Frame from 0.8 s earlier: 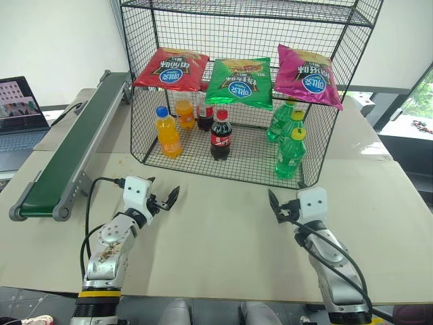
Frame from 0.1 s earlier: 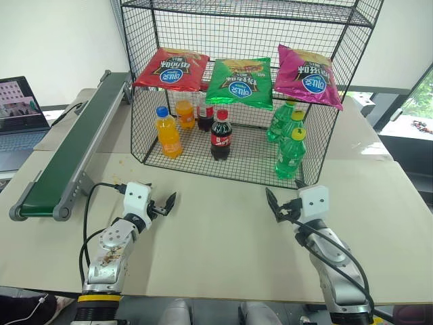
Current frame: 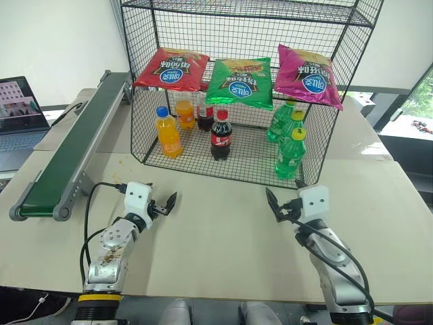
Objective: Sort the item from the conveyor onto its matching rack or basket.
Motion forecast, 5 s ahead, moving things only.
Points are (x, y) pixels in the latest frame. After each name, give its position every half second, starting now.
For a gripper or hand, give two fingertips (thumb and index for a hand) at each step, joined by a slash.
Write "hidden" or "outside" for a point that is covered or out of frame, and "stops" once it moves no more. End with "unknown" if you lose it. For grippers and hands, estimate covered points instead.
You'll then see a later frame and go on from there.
red chip bag: (173, 70) (178, 65) (99, 54) (89, 69) (93, 93) (81, 110) (69, 128) (53, 151) (37, 179) (25, 199) (37, 179)
left gripper: (152, 183)/(177, 192) (156, 180)/(180, 190) (156, 180)/(180, 190) (158, 180)/(182, 190) (138, 186)/(161, 191) (50, 204)/(66, 217) (0, 216)/(10, 235) (3, 213)/(15, 233) (6, 210)/(19, 230) (3, 217)/(13, 232) (14, 179)/(18, 190)
right gripper: (266, 188)/(296, 179) (269, 186)/(298, 178) (268, 186)/(298, 178) (268, 186)/(298, 178) (251, 179)/(278, 165) (217, 187)/(229, 156) (191, 198)/(193, 155) (185, 196)/(185, 151) (184, 193)/(186, 148) (184, 192)/(187, 147) (191, 173)/(200, 131)
human hand: outside (175, 64)/(185, 88) (91, 44)/(89, 45) (84, 67)/(84, 69) outside outside outside outside outside outside outside

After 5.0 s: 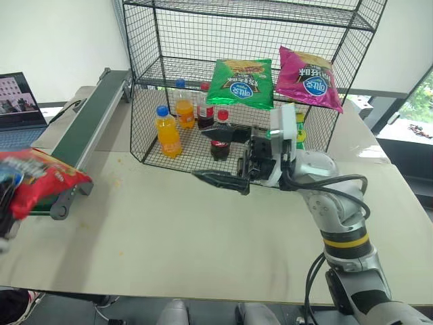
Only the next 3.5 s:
red chip bag: (37, 179) (132, 61) (145, 55) (162, 71) (175, 67) (185, 62) (185, 61) (187, 57)
left gripper: (14, 179)/(18, 190) (112, 45)/(116, 57) (135, 34)/(140, 44) (147, 65)/(152, 72) (162, 60)/(166, 68) (172, 54)/(176, 64) (150, 63)/(169, 67) (137, 70)/(163, 72)
right gripper: (191, 173)/(200, 131) (214, 129)/(244, 98) (224, 121)/(257, 93) (228, 118)/(262, 90) (234, 113)/(270, 88) (238, 108)/(277, 87) (238, 115)/(275, 93) (235, 122)/(271, 101)

